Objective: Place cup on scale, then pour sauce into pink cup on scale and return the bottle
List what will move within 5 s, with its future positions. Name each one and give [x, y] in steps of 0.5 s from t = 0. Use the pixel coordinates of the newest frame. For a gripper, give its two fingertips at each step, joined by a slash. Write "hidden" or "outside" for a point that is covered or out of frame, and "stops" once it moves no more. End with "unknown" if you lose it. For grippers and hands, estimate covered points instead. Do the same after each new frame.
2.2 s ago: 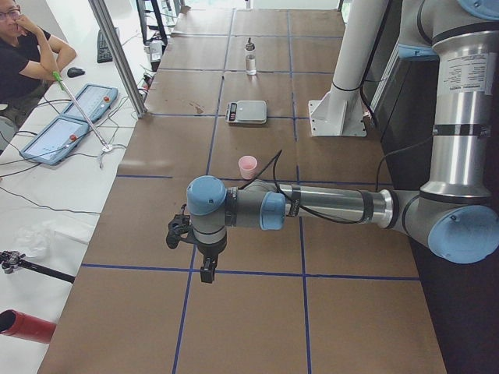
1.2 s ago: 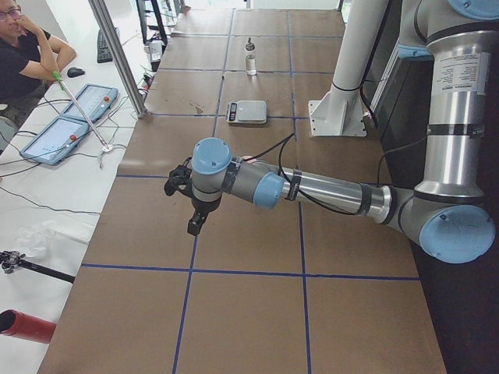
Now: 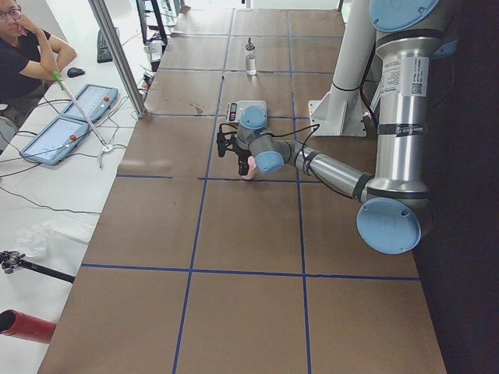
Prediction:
pink cup: [248, 167] [248, 167] [248, 167] [248, 167] [247, 167] [246, 158] [247, 141] [249, 122] [252, 103] [253, 96] [253, 98]
robot's left gripper: [241, 173]/[239, 153] [247, 178]/[244, 160] [248, 181]/[245, 163] [250, 181]/[247, 164] [251, 178]/[250, 168] [250, 166]/[250, 166] [246, 131]/[246, 131] [248, 105]/[247, 104] [257, 99]/[256, 98] stops

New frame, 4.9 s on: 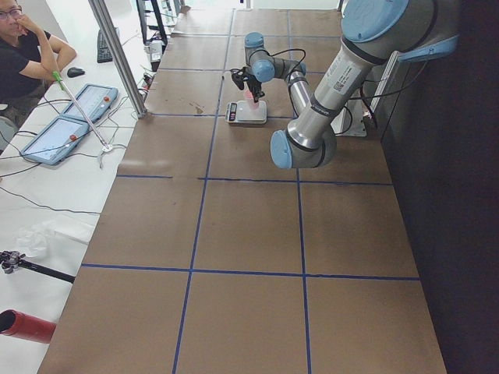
robot's left gripper: [257, 102]/[257, 101] [258, 105]/[254, 100] [260, 102]/[253, 93] [259, 95]/[251, 82] [243, 95]/[237, 81] [235, 98]/[229, 83] [223, 112]/[220, 95] [212, 140]/[214, 124] [202, 162]/[208, 145] stops
robot's right gripper: [243, 2]/outside [243, 2]/outside [243, 2]/outside [243, 2]/outside [254, 5]/[255, 1] [262, 22]/[265, 17] [265, 40]/[268, 33] [258, 50]/[261, 41] [253, 58]/[256, 49] [251, 62]/[254, 53] [250, 66]/[253, 56]

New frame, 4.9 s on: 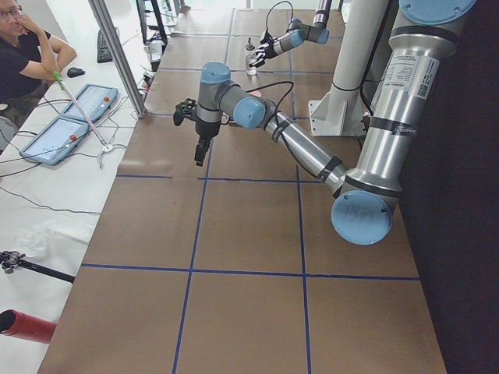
robot's left gripper: [200, 165]/[207, 149] [200, 165]/[206, 148] [199, 165]/[206, 148] [201, 173]/[208, 156] [200, 196]/[210, 178] [200, 231]/[212, 210] [198, 236]/[210, 214] stops
robot's right gripper: [251, 65]/[253, 55] [249, 66]/[252, 57] [248, 62]/[249, 55] [248, 62]/[247, 53] [247, 66]/[244, 55] [246, 68]/[242, 56] [244, 67]/[240, 55] [242, 65]/[239, 55] stops

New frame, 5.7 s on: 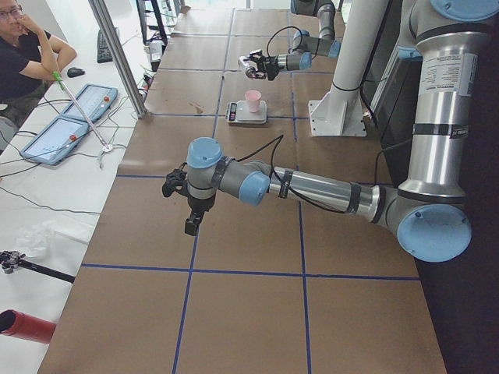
clear sauce bottle with spout: [248, 67] [249, 66] [250, 66] [244, 58] [241, 53] [242, 53] [243, 54] [244, 55] [246, 57] stops
robot's left gripper: [194, 233]/[206, 211] [192, 231]/[205, 209] [191, 230]/[204, 208] [190, 229]/[202, 207] [189, 224]/[202, 202] stops
robot's right gripper: [246, 71]/[244, 60] [251, 75]/[248, 62] [250, 73]/[248, 62] [243, 65]/[242, 56] [240, 61]/[241, 53] [242, 61]/[244, 54] [242, 61]/[245, 54] [244, 63]/[246, 56] [244, 64]/[247, 57] [244, 64]/[247, 56] [249, 64]/[252, 55]

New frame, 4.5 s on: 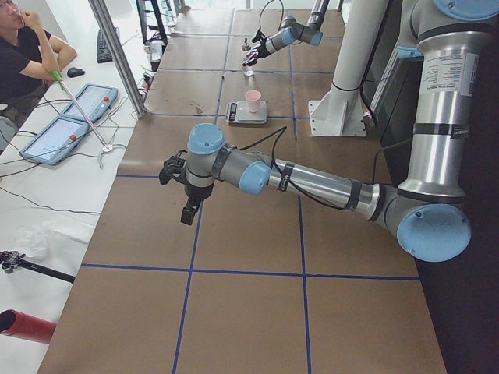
robot's left gripper: [189, 222]/[201, 201] [189, 222]/[201, 200] [188, 221]/[200, 200] [188, 222]/[200, 201] [189, 223]/[201, 201] [190, 223]/[202, 201] [191, 225]/[203, 203] [203, 245]/[213, 221] [207, 280]/[217, 253] stops
robot's right gripper: [244, 64]/[247, 56] [248, 64]/[251, 55] [260, 64]/[262, 54] [278, 58]/[280, 48] [276, 38]/[276, 29] [258, 13]/[255, 6] [258, 4]/outside stops

